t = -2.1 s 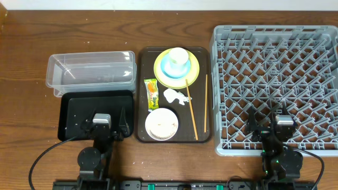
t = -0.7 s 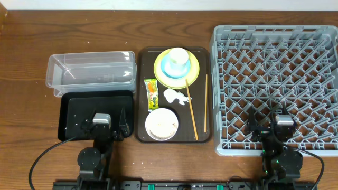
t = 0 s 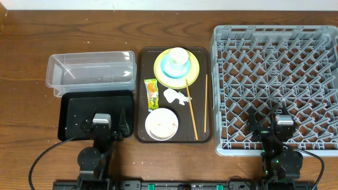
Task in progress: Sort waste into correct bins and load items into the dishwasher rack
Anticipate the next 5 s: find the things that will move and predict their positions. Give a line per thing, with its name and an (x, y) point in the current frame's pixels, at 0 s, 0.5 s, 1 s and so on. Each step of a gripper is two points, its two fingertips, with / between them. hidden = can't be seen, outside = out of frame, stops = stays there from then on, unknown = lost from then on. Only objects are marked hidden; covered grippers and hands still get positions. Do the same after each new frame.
robot's left gripper: (97, 107)/(123, 108) (97, 107)/(123, 108) (97, 107)/(123, 108) (97, 107)/(123, 108) (97, 107)/(123, 108) (97, 107)/(123, 108) (97, 107)/(123, 108) (97, 107)/(123, 108) (104, 104)/(130, 108) (115, 84)/(139, 84) (146, 89)/(147, 89)

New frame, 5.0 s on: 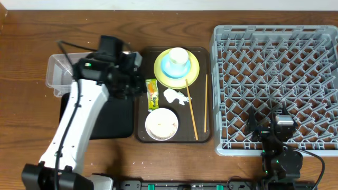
yellow-green snack wrapper: (152, 95) (152, 95) (152, 95) (152, 95) (152, 95) (152, 95) (152, 94) (147, 88) hidden (95, 74) (96, 75)
robot's left gripper: (146, 89)/(147, 89) (152, 83)/(152, 83) (155, 85)/(155, 85) (155, 85)/(156, 85) (154, 87)/(157, 87) (155, 88)/(158, 88) (157, 89)/(157, 89) (154, 78)/(154, 78) (125, 55)/(125, 55) (98, 56)/(99, 56) (88, 64)/(95, 55)

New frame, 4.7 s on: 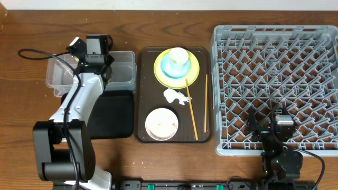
robot's left gripper: (93, 60)/(95, 58) (89, 61)/(97, 52) (125, 94)/(134, 88) (147, 104)/(164, 102) (153, 91)/(172, 90) (156, 90)/(174, 92) (159, 90)/(177, 93) (160, 93)/(177, 96) (164, 95)/(173, 97) (168, 95)/(168, 95) (139, 64)/(140, 64)

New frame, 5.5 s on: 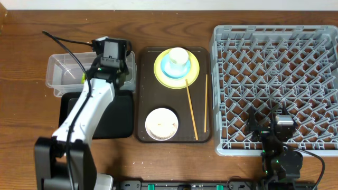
robot's left gripper: (107, 65)/(108, 65) (103, 69)/(112, 66) (102, 68)/(112, 64) (129, 76)/(136, 74) (165, 102)/(172, 103) (163, 114)/(169, 114) (146, 111)/(156, 112) (140, 121)/(150, 122) (144, 123)/(151, 123) (146, 124)/(151, 124) (141, 113)/(146, 113)

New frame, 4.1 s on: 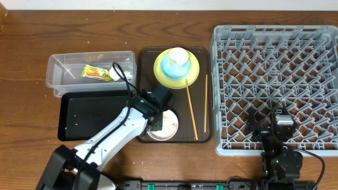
white bowl with food scraps: (162, 124) (160, 122) (158, 120) stops
robot's left gripper: (144, 123)/(151, 123) (146, 124)/(150, 124) (140, 112)/(148, 112) (133, 102)/(140, 101) (122, 99)/(123, 99) (124, 103)/(125, 102) (127, 105)/(127, 105) (127, 110)/(127, 110) (124, 120)/(125, 120) (125, 130)/(126, 130) (123, 132)/(124, 132)

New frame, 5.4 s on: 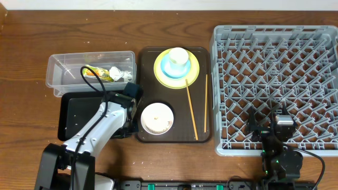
robot's left gripper: (121, 133)/(121, 133) (120, 133)/(121, 133) (127, 134)/(128, 134) (125, 133)/(126, 133) (128, 106)/(129, 106) (129, 106)/(130, 106) (131, 106)/(132, 106) (131, 106)/(132, 106) (137, 100)/(138, 100) (166, 117)/(167, 117) (168, 116)/(174, 117)

